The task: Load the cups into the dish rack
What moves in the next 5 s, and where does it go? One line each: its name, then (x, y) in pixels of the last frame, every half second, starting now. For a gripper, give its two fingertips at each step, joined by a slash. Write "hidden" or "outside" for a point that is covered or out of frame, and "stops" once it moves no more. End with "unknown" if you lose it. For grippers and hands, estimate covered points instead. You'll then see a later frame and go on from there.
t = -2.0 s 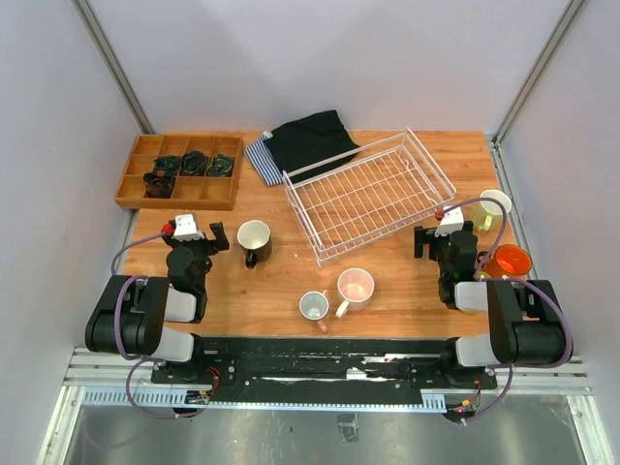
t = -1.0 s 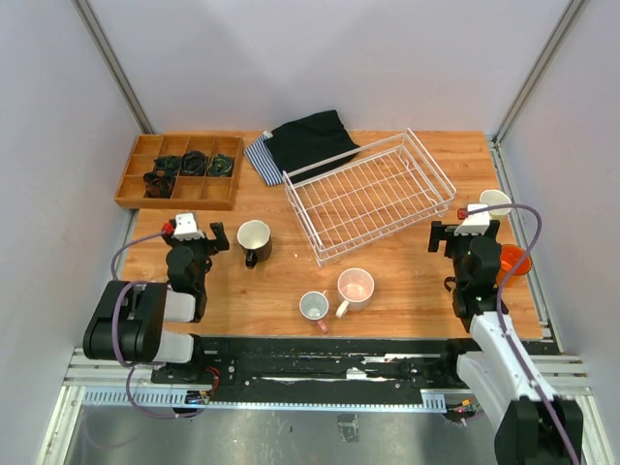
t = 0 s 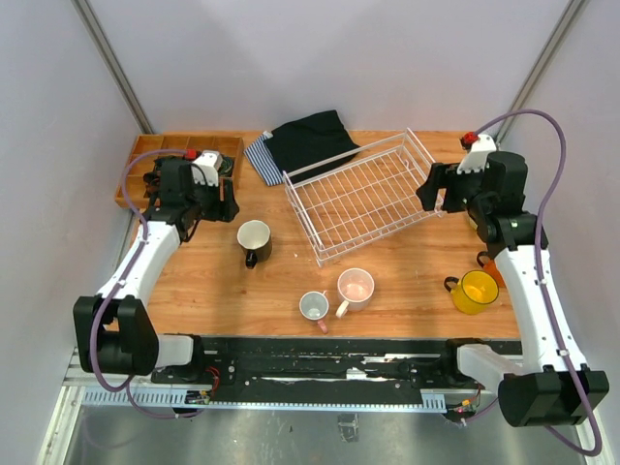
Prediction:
black mug with cream interior: (255, 241) (255, 241) (255, 241) (259, 233) (274, 212) (297, 194) (313, 179) (319, 168) (322, 164) (328, 167) (347, 168)
robot's left gripper: (218, 205)/(238, 208) (233, 220)/(251, 227) (242, 231)/(250, 234) (248, 223)/(250, 223) (260, 209)/(262, 209) (277, 186)/(278, 186) (294, 170)/(294, 170) (302, 162)/(302, 163) (305, 160)/(305, 160) (308, 167)/(308, 167) (291, 174)/(301, 176)
robot's right gripper: (417, 191)/(447, 188) (409, 200)/(436, 197) (407, 204)/(434, 200) (403, 208)/(427, 205) (368, 216)/(385, 208) (336, 200)/(340, 203) (320, 199)/(318, 206) (311, 190)/(307, 196) (305, 190)/(304, 194) (307, 199)/(307, 200) (343, 188)/(344, 189)

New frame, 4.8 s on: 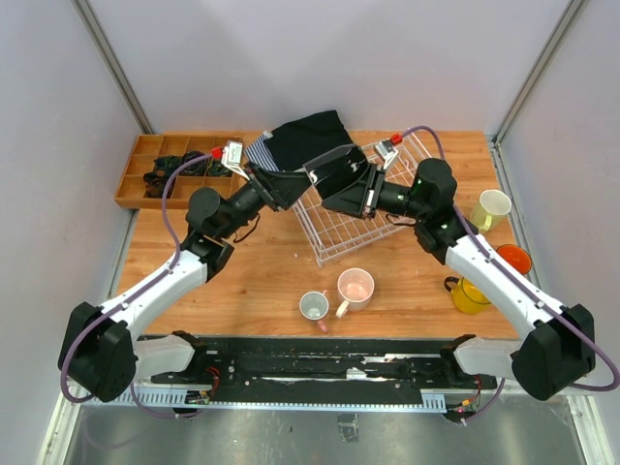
black mug with cream interior: (337, 171) (366, 160) (391, 150) (397, 150) stops
robot's left gripper: (305, 174)/(312, 177) (281, 174)/(299, 175) (279, 188)/(298, 190) (280, 197)/(300, 199) (281, 198)/(301, 200) (280, 198)/(300, 201) (281, 201)/(301, 204) (280, 203)/(298, 206) (291, 229)/(308, 235) (323, 263)/(341, 271) (332, 280)/(349, 288)
robot's right gripper: (324, 201)/(325, 202) (363, 168)/(366, 169) (386, 172)/(391, 173) (396, 170)/(400, 170) (396, 170)/(400, 170) (393, 171)/(404, 171) (401, 165)/(406, 165) (400, 164)/(414, 164) (414, 159)/(434, 160) (419, 188)/(440, 190) (425, 198)/(448, 201)

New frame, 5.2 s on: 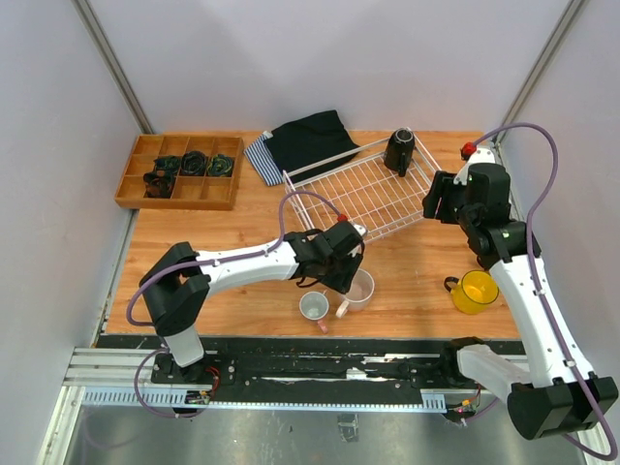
pink mug: (355, 290) (351, 256) (342, 192) (337, 169) (343, 152) (343, 148) (344, 144) (348, 141) (375, 142) (401, 149) (407, 158)
robot's left gripper: (336, 282)/(349, 288) (344, 281)/(344, 282) (313, 178)/(313, 178) (325, 175)/(325, 174) (333, 162)/(333, 161) (338, 155)/(338, 155) (336, 151)/(336, 151) (335, 152)/(335, 151) (324, 181)/(331, 170) (302, 188)/(317, 179) (294, 188)/(310, 181)
robot's right gripper: (426, 200)/(448, 202) (422, 206)/(444, 208) (393, 193)/(407, 194) (373, 177)/(371, 180) (352, 180)/(349, 183) (337, 167)/(335, 171) (334, 163)/(332, 167) (332, 164)/(331, 166) (357, 163)/(356, 165) (391, 171)/(394, 172) (411, 191)/(415, 192)

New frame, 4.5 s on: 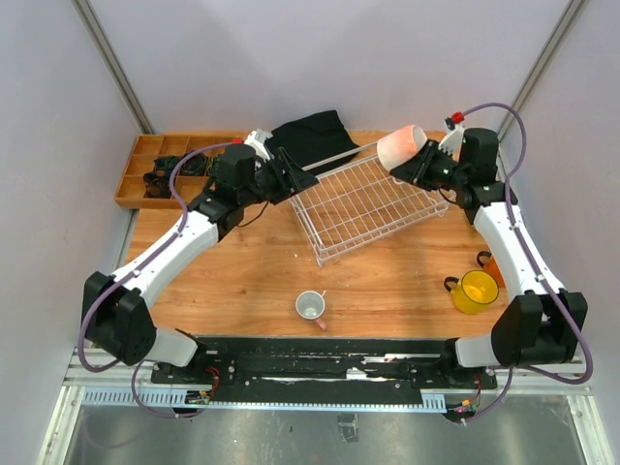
pink mug: (402, 149) (407, 159) (412, 168) (417, 177) stops
robot's left gripper: (301, 188)/(316, 179) (294, 188)/(310, 181) (289, 191)/(305, 185) (285, 191)/(302, 186) (284, 191)/(301, 186) (284, 192)/(301, 187) (275, 196)/(302, 190) (294, 194)/(319, 193) (300, 196)/(325, 196) (305, 193)/(329, 194) (310, 198)/(333, 200)
robot's right gripper: (393, 172)/(395, 173) (412, 191)/(415, 192) (416, 199)/(420, 199) (418, 196)/(422, 196) (419, 200)/(423, 200) (417, 198)/(429, 198) (426, 184)/(440, 184) (474, 184)/(488, 188) (478, 190)/(492, 194) (474, 197)/(484, 200) (478, 205)/(480, 205)

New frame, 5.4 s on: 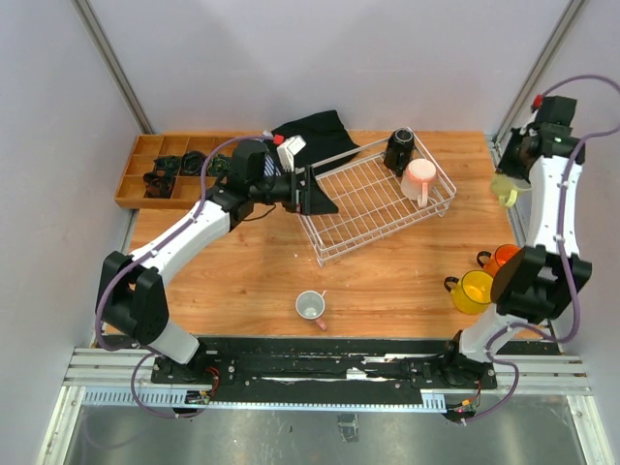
pale green mug: (511, 184) (460, 160) (409, 137) (383, 137) (382, 137) (380, 137) (379, 138) (378, 137) (375, 144) (367, 140) (371, 134)
robot's left gripper: (322, 206)/(338, 209) (359, 197)/(361, 207) (381, 184)/(376, 193) (390, 164)/(383, 169) (393, 169)/(386, 171) (393, 167)/(387, 167) (392, 168)/(389, 166) (390, 168)/(389, 167) (384, 174)/(384, 173) (374, 161)/(376, 160) (373, 165)/(377, 164)
robot's right gripper: (499, 171)/(501, 172) (451, 121)/(452, 122) (406, 119)/(406, 120) (390, 129)/(390, 129) (385, 130)/(386, 130) (383, 132)/(384, 132) (379, 138)/(380, 138) (377, 137)/(377, 137) (367, 154)/(377, 153) (409, 156)/(425, 159) (438, 154)/(463, 158)

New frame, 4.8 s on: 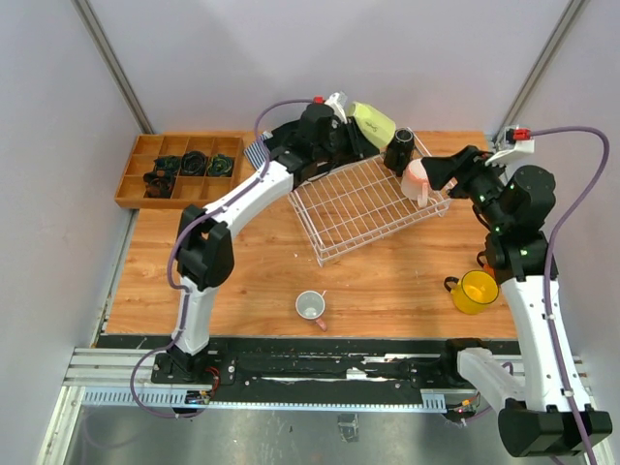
pale green mug: (372, 126) (370, 149) (369, 161) (367, 168) (366, 167) (366, 168) (364, 167) (363, 165) (368, 163) (373, 160) (373, 160)
robot's left gripper: (374, 152)/(378, 151) (368, 171)/(372, 170) (368, 180)/(373, 181) (355, 194)/(360, 194) (350, 193)/(354, 194) (351, 188)/(364, 189) (348, 186)/(366, 188) (349, 170)/(368, 171) (363, 162)/(382, 162) (355, 164)/(376, 164) (351, 142)/(377, 142)
robot's right gripper: (426, 158)/(447, 160) (448, 161)/(470, 166) (445, 170)/(466, 174) (439, 181)/(460, 186) (439, 181)/(459, 185) (438, 183)/(459, 187) (437, 184)/(458, 188) (437, 186)/(457, 190) (438, 187)/(458, 190) (439, 190)/(461, 194) (477, 206)/(503, 220)

